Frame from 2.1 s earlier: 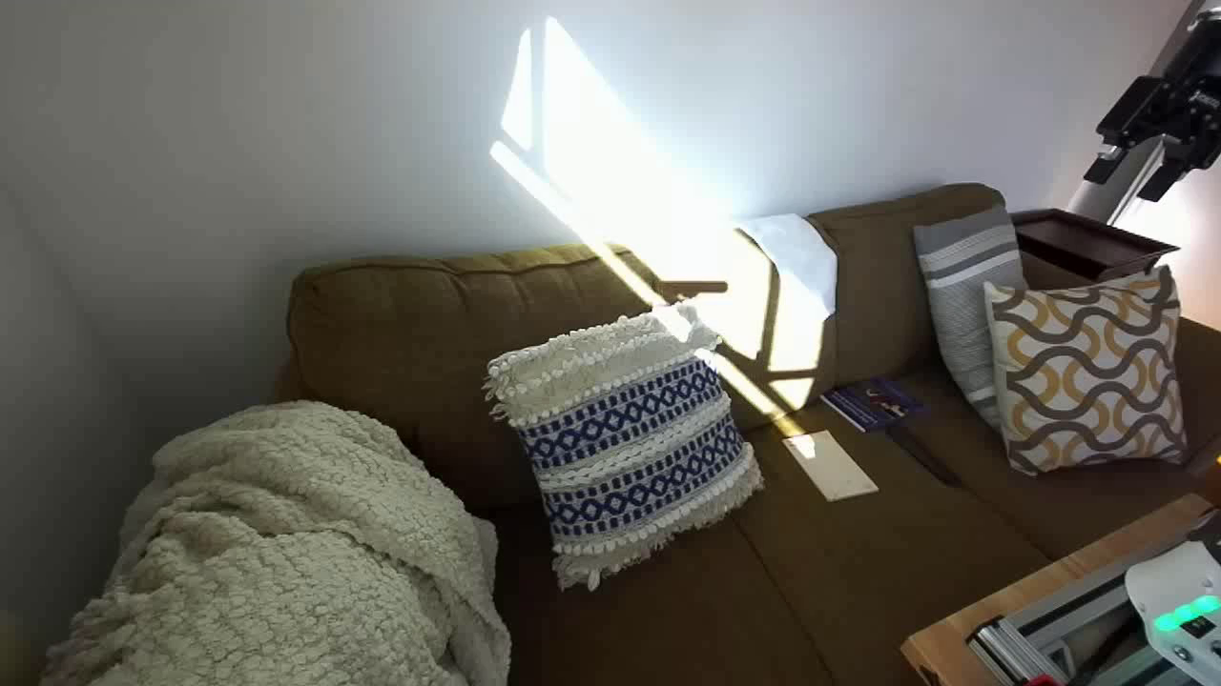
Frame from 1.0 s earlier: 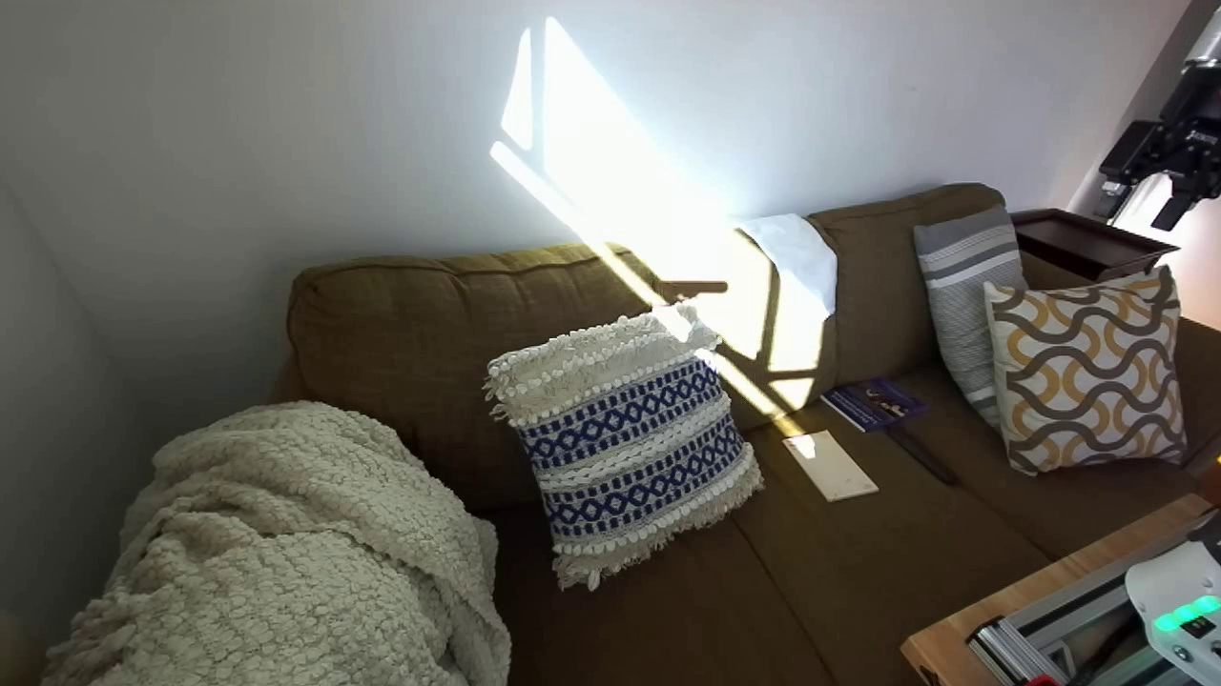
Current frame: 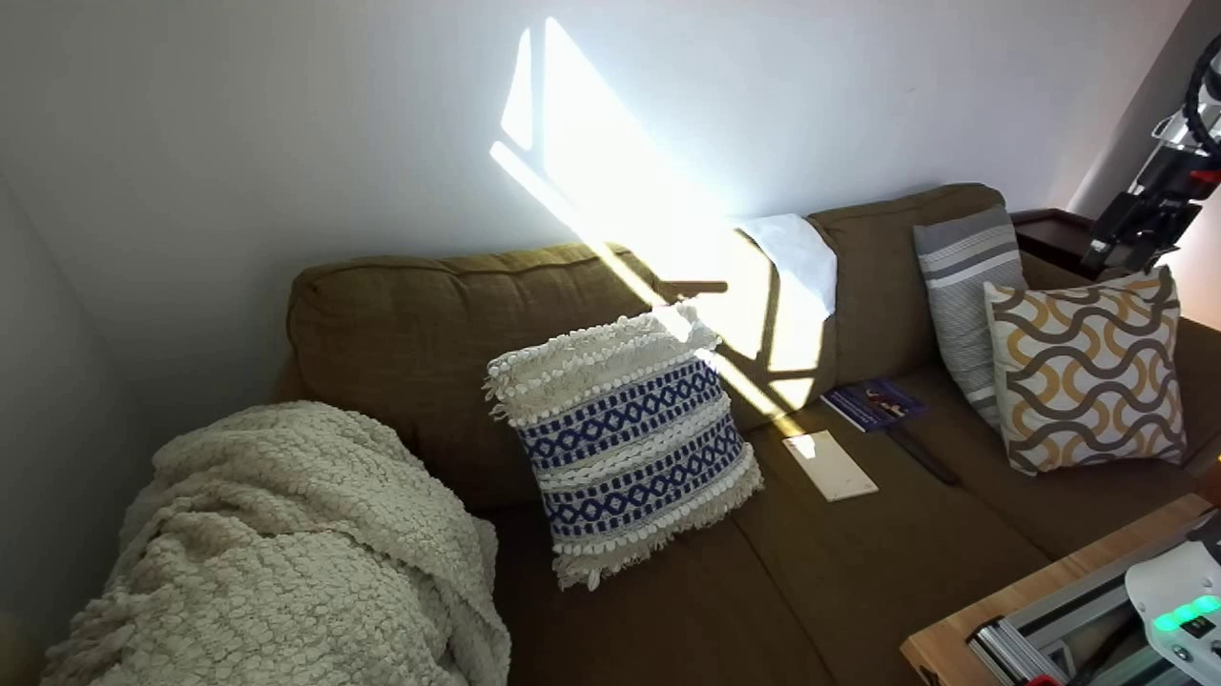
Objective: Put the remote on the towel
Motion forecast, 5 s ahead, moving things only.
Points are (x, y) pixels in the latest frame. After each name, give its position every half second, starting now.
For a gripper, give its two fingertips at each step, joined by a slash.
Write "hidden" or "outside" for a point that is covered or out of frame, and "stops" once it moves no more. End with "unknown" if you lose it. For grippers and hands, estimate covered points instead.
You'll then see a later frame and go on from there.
gripper: (1128, 270)/(1091, 268) (1121, 314)/(1081, 312) (1087, 356)/(1049, 356) (1073, 361)/(1036, 362) (1078, 392)/(1037, 392) (1045, 429)/(1011, 432) (1034, 437)/(999, 440) (1004, 433)/(972, 437) (968, 444)/(939, 450) (944, 454)/(917, 460) (938, 458)/(919, 461)

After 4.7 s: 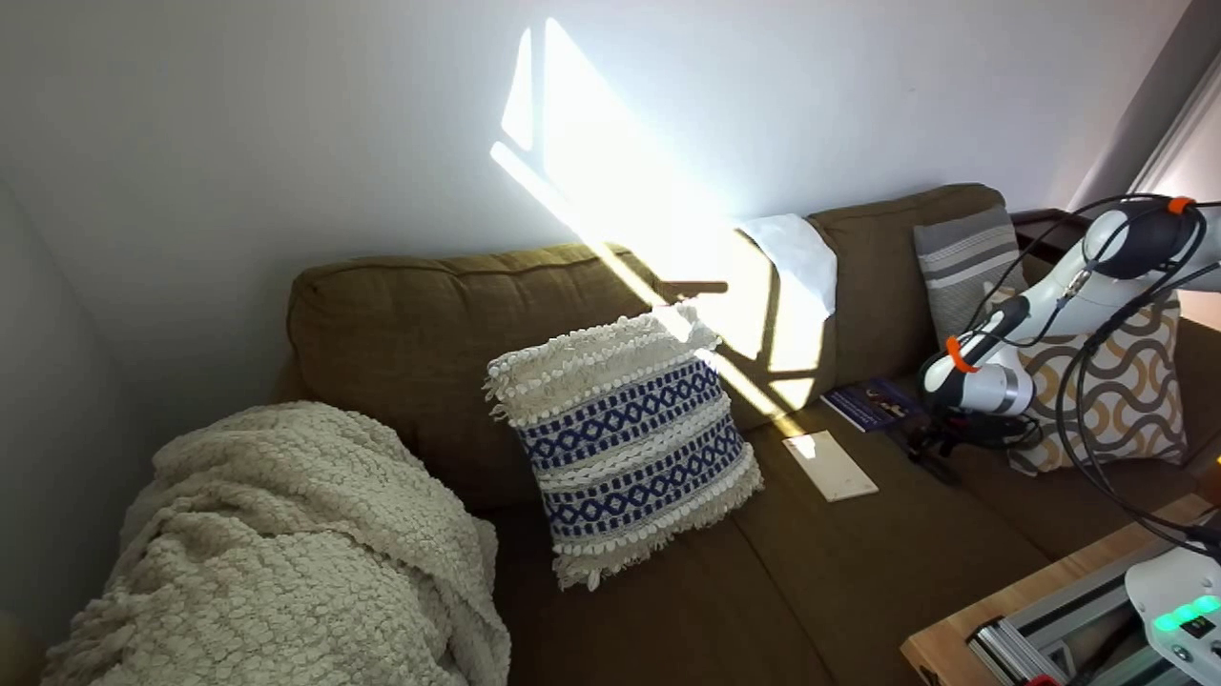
black remote: (921, 455) (926, 452) (931, 444) (936, 437) (933, 455) (933, 455) (933, 455) (933, 455) (933, 455) (933, 450) (929, 429)
gripper: (942, 456)/(915, 461) (935, 458)/(920, 461) (940, 446)/(925, 449) (931, 391)/(915, 394) (936, 393)/(909, 400) (969, 434)/(938, 444) (960, 441)/(930, 452) (941, 439)/(911, 447) (926, 444)/(904, 449) (922, 442)/(906, 447) (928, 402)/(912, 407)

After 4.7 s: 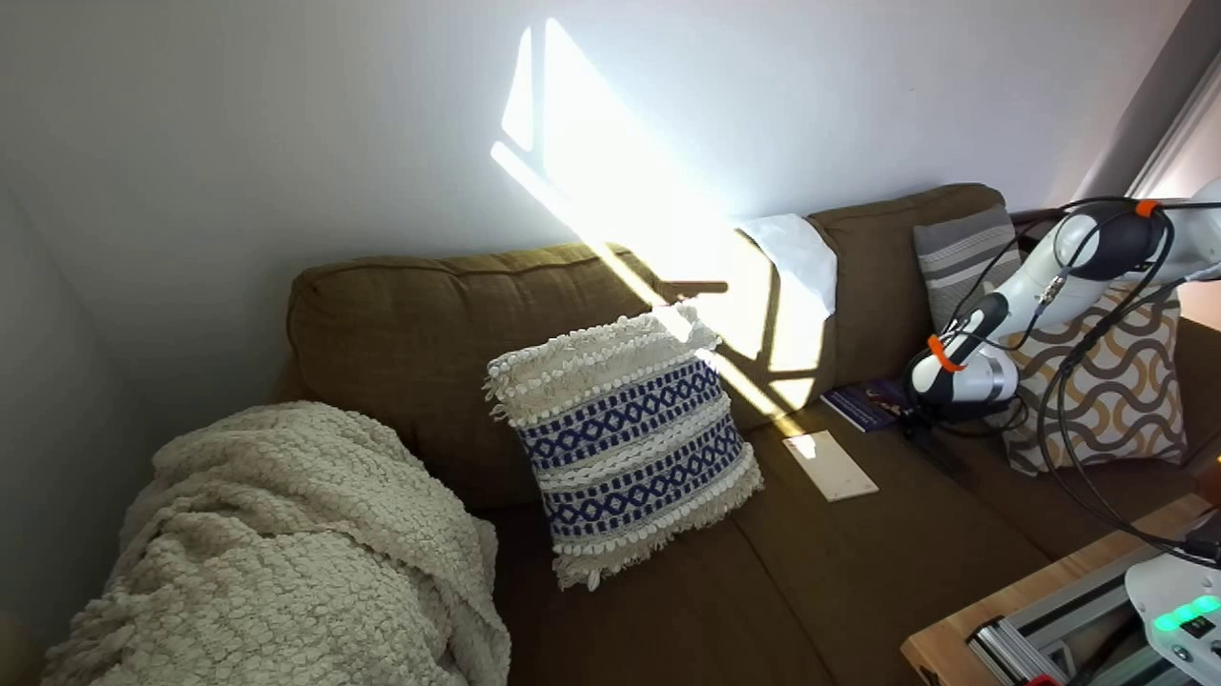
black remote: (933, 448) (928, 419) (923, 391) (916, 361) (891, 318) (867, 275) (855, 256) (838, 239) (813, 234) (802, 242) (799, 240)
gripper: (924, 433)/(908, 438) (923, 384)/(907, 389) (923, 379)/(907, 385) (904, 346)/(889, 352) (869, 286)/(855, 292) (849, 244)/(836, 250) (847, 243)/(834, 249) (832, 219)/(820, 225) (806, 218)/(794, 222) (794, 228)/(782, 232) (795, 227)/(778, 233)

